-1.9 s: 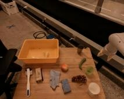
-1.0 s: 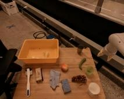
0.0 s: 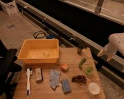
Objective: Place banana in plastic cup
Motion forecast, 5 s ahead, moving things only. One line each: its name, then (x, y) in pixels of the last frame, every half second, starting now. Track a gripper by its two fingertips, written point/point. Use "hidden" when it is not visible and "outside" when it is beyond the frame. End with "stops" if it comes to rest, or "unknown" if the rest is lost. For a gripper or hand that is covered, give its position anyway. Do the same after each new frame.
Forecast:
robot's right gripper: (108, 61)/(97, 57) (108, 60)/(97, 56) (100, 50)/(88, 48) (91, 47)/(80, 46) (91, 47)/(80, 46) (85, 41)/(74, 42) (69, 37)/(58, 40) (57, 36)/(48, 41) (54, 38)/(45, 44) (54, 38)/(45, 44) (55, 41)/(46, 45)

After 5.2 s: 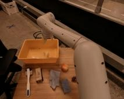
robot's right gripper: (53, 41)/(44, 45) (49, 46)/(41, 49) (49, 47)/(41, 50) (50, 49)/(41, 52) (51, 52)/(43, 54) (52, 53)/(44, 56) (52, 53)/(44, 56) (52, 54)/(43, 56) (51, 56)/(43, 58) (50, 56)/(45, 57) (48, 56)/(47, 57)

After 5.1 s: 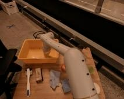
yellow banana: (47, 55) (45, 52) (50, 48) (58, 44) (67, 46) (72, 55) (73, 60) (75, 60) (79, 61) (87, 64) (89, 67)
robot's right gripper: (47, 56)/(46, 56) (45, 52)/(44, 52) (49, 46)/(48, 46) (59, 42)/(58, 42) (69, 43)/(68, 43) (73, 55)/(72, 54) (73, 58)/(73, 58) (74, 59)/(73, 58) (82, 58)/(81, 57) (91, 61)/(90, 61) (92, 65)/(91, 64)

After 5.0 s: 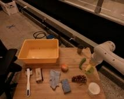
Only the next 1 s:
robot's right gripper: (92, 65)/(91, 64) (92, 67)/(92, 66) (94, 70)/(89, 66)

